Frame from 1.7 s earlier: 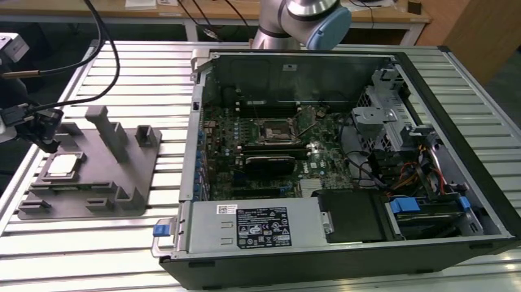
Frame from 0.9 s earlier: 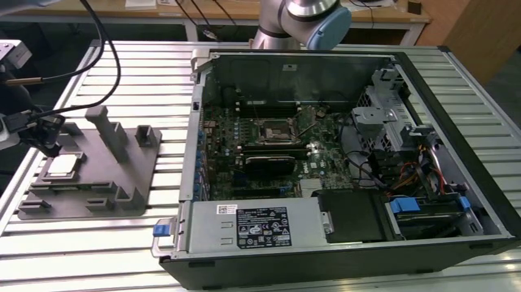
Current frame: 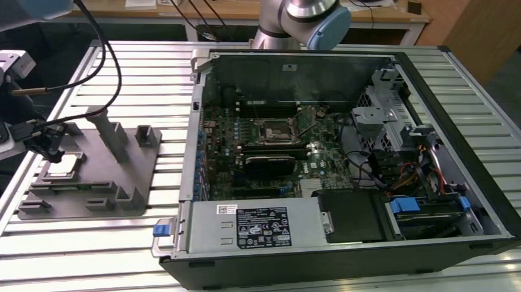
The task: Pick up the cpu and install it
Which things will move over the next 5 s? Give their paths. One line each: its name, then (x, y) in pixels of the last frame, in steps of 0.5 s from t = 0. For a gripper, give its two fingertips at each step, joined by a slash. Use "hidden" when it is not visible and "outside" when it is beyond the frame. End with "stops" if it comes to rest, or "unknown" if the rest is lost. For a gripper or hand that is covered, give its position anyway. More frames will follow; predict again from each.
gripper: (58, 158)/(58, 158) (59, 161)/(59, 161) (61, 163)/(61, 163) (62, 163)/(62, 163) (63, 163)/(63, 163) (63, 163)/(63, 163) (68, 163)/(58, 163) (73, 162)/(52, 162) stops

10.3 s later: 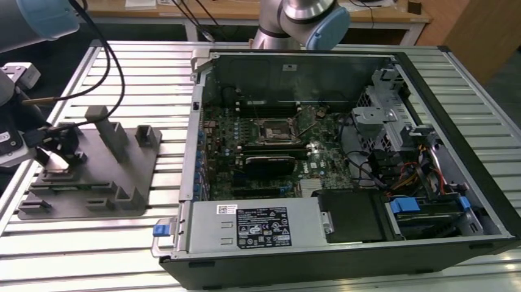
silver square CPU: (59, 161) (57, 160) (55, 158) (54, 156) (52, 154) (51, 152) (50, 151) (49, 150) (47, 148) stops
gripper: (74, 162)/(51, 162) (73, 160)/(50, 161) (71, 158)/(48, 159) (70, 157)/(47, 157) (69, 155)/(45, 155) (68, 154)/(44, 154) (67, 152)/(43, 153) (66, 151)/(42, 152) (65, 150)/(41, 151) stops

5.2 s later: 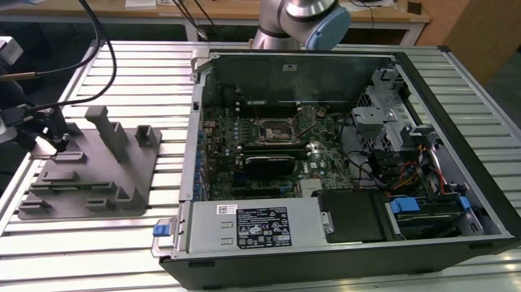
silver square CPU: (45, 145) (43, 144) (41, 142) (40, 141) (37, 140) (36, 137) (34, 135) (32, 134) (30, 132) (27, 129) (24, 126)
gripper: (62, 147)/(38, 148) (61, 146)/(37, 147) (60, 144)/(35, 145) (58, 142)/(33, 143) (56, 140)/(31, 141) (55, 138)/(29, 139) (53, 136)/(27, 137) (52, 135)/(26, 135) (50, 133)/(24, 134) (48, 131)/(22, 131) (46, 129)/(20, 129)

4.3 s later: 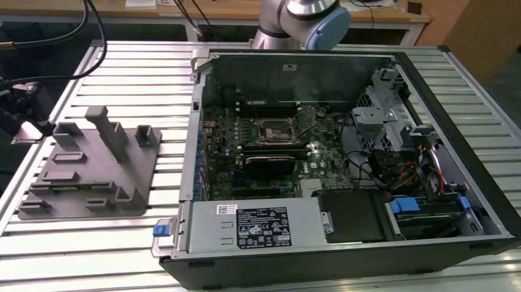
silver square CPU: (28, 131) (25, 127) (22, 124) (19, 120) (15, 117) (12, 113) (9, 109) (6, 105) (3, 101) hidden hidden
gripper: (49, 132)/(23, 132) (47, 129)/(21, 130) (45, 127)/(18, 127) (42, 123)/(15, 124) (38, 119)/(11, 120) (35, 116)/(7, 116) (32, 112)/(4, 112) (29, 108)/outside (25, 104)/outside (22, 100)/outside (18, 95)/outside

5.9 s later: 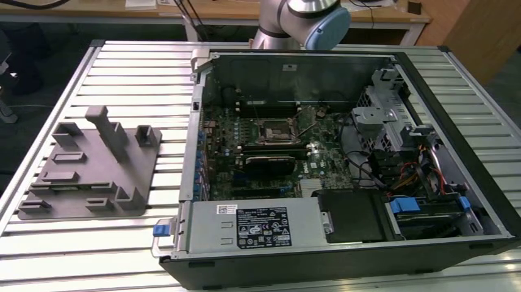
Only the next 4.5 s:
gripper: (10, 86)/outside (7, 82)/outside (3, 77)/outside (2, 75)/outside (2, 75)/outside (5, 75)/outside (11, 75)/outside (17, 75)/outside (22, 75)/outside (27, 75)/outside

